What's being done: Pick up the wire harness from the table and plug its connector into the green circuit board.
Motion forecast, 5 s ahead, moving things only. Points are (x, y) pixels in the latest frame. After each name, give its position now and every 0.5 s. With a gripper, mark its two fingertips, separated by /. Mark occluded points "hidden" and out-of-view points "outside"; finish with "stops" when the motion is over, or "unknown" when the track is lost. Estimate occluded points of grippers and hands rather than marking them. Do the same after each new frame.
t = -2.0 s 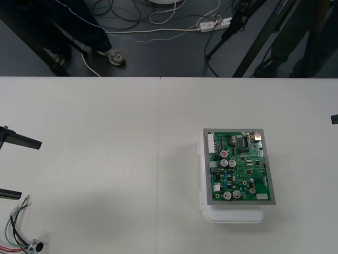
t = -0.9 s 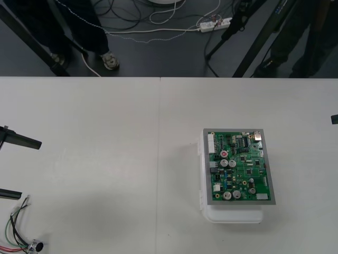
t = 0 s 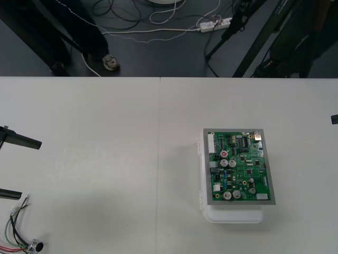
robot's left gripper: (17, 195)/(36, 151) (17, 195)/(36, 151) (17, 195)/(36, 151) (17, 195)/(36, 151) (17, 207)/(36, 163) (13, 205)/(32, 161) (5, 226)/(34, 182) outside/(24, 200) outside/(25, 213) outside/(29, 224) (12, 220)/(32, 249)
robot's right gripper: outside/(331, 121) outside/(331, 121) outside/(331, 121) (337, 166)/(329, 123) (327, 178)/(316, 135) (337, 177)/(324, 135) (330, 175)/(320, 132) (322, 159)/(315, 120) (299, 163)/(288, 122) (287, 178)/(275, 134) (287, 179)/(277, 136)

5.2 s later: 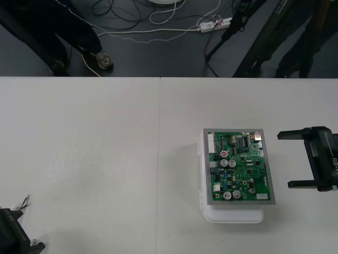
wire harness: (18, 234) (18, 234) (18, 234) (18, 234) (18, 234) (18, 234) (19, 233) (20, 229) (24, 220) (27, 223) (33, 226)
robot's left gripper: (16, 220)/(34, 250) (21, 221)/outside (15, 234)/outside (24, 222)/outside (31, 230)/outside (34, 228)/outside (33, 242)/outside (35, 235)/(34, 248) (38, 226)/(39, 239) (31, 220)/(31, 233) (43, 225)/(49, 235)
robot's right gripper: (288, 178)/(278, 136) (290, 176)/(283, 134) (290, 176)/(283, 134) (291, 179)/(284, 137) (292, 183)/(284, 141) (292, 189)/(283, 146) (293, 189)/(284, 147) (293, 189)/(284, 147) (293, 189)/(284, 146) (295, 186)/(287, 143) (298, 183)/(290, 140)

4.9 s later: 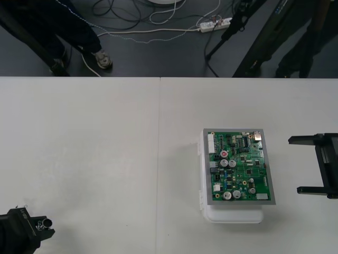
wire harness: (30, 225) (48, 223) (68, 214) (82, 214) (93, 213) (101, 204) (113, 190) (125, 176) (139, 166) (156, 173) (172, 181)
robot's left gripper: (40, 224)/(46, 234) (55, 213)/(62, 219) (69, 194)/(77, 193) (83, 192)/(90, 186) (92, 193)/(97, 182) (103, 185)/(107, 171) (115, 158)/(115, 140) (132, 151)/(131, 134) (154, 165)/(156, 150) (175, 184)/(178, 170) (176, 186)/(177, 172)
robot's right gripper: (297, 184)/(289, 140) (299, 181)/(292, 138) (301, 180)/(293, 137) (302, 178)/(295, 136) (303, 176)/(297, 135) (304, 175)/(298, 134) (305, 173)/(299, 132) (311, 165)/(306, 123) (311, 165)/(307, 119) (306, 163)/(304, 118) (306, 163)/(304, 117)

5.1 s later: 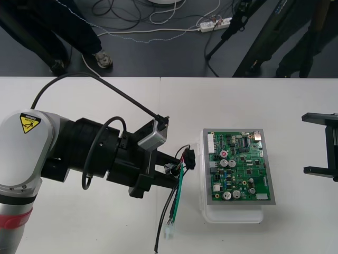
wire harness: (176, 183) (178, 169) (180, 154) (186, 142) (190, 140) (190, 140) (190, 140) (187, 136) (188, 129) (190, 122) (193, 122)
robot's left gripper: (175, 186)/(176, 171) (169, 170)/(167, 155) (164, 152)/(159, 137) (170, 144)/(162, 131) (171, 142)/(163, 130) (171, 142)/(163, 129) (171, 142)/(163, 129) (166, 138)/(158, 126) (167, 131)/(158, 119) (167, 126)/(158, 115) (170, 126)/(161, 114)
robot's right gripper: (306, 163)/(304, 117) (305, 163)/(304, 117) (305, 163)/(304, 117) (305, 163)/(304, 117) (305, 163)/(304, 117) (303, 172)/(297, 123) (294, 170)/(288, 122) (273, 150)/(280, 106) (261, 132)/(275, 97) (243, 116)/(264, 88) (221, 127)/(241, 99)

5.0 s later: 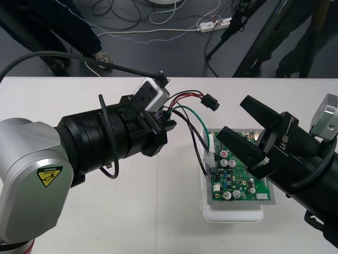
wire harness: (193, 122) (193, 121) (193, 121) (193, 121) (193, 121) (194, 120) (195, 119) (197, 116) (205, 119) (221, 128) (233, 143)
robot's left gripper: (170, 126)/(161, 114) (170, 125)/(161, 113) (170, 125)/(161, 113) (170, 125)/(161, 113) (170, 125)/(161, 113) (170, 125)/(161, 113) (172, 127)/(159, 111) (178, 134)/(154, 102) (185, 138)/(161, 106) (177, 146)/(157, 112) (156, 155)/(142, 117)
robot's right gripper: (221, 127)/(241, 99) (206, 123)/(227, 95) (203, 106)/(226, 82) (200, 101)/(221, 79) (196, 103)/(217, 82) (206, 94)/(209, 91) (205, 94)/(208, 91) (205, 95)/(208, 92) (207, 100)/(210, 96) (231, 110)/(233, 105) (248, 131)/(249, 124)

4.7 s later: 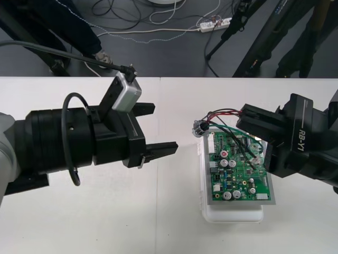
wire harness: (229, 131) (237, 151) (237, 156) (220, 153) (215, 148) (210, 146) (205, 147) stops
robot's left gripper: (170, 149)/(152, 114) (147, 164)/(139, 118) (129, 161)/(129, 114) (145, 166)/(148, 111) (166, 168)/(167, 113) (196, 172)/(195, 116) (211, 165)/(206, 110) (212, 161)/(205, 110) (217, 163)/(211, 118) (215, 141)/(214, 135) (214, 135)/(214, 134)
robot's right gripper: (240, 116)/(242, 111) (249, 138)/(249, 132) (251, 142)/(250, 135) (234, 139)/(233, 133) (229, 134)/(228, 128) (221, 132)/(221, 126) (217, 133)/(216, 127) (217, 133)/(216, 127) (217, 133)/(216, 127) (218, 130)/(217, 125) (218, 131)/(218, 125)

